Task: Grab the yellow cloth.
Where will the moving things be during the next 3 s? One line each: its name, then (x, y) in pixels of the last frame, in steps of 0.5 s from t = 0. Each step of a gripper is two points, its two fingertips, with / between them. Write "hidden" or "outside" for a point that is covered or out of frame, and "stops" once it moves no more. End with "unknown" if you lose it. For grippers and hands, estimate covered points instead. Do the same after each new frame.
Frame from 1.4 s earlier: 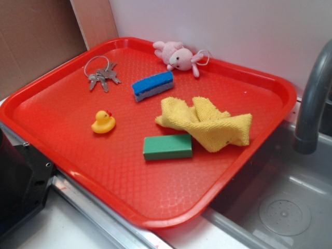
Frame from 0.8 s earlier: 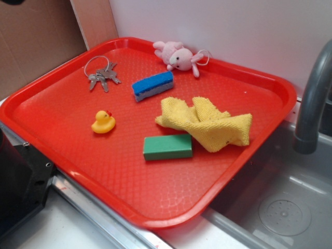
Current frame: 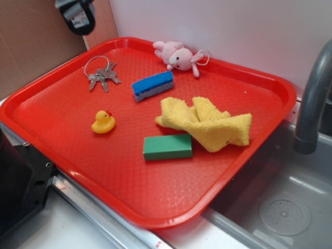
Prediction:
yellow cloth: (205, 123) (205, 123) (205, 123) (211, 121) (214, 119) (183, 95) (130, 49)
green block: (168, 147) (168, 147) (168, 147) (181, 143) (190, 140) (168, 134) (163, 133)
robot's right gripper: outside/(94, 19) (139, 38)/(132, 67) (170, 85)/(163, 115) (194, 106)/(193, 136) (207, 107)/(210, 123) (185, 99)/(188, 106) (129, 42)/(135, 46)

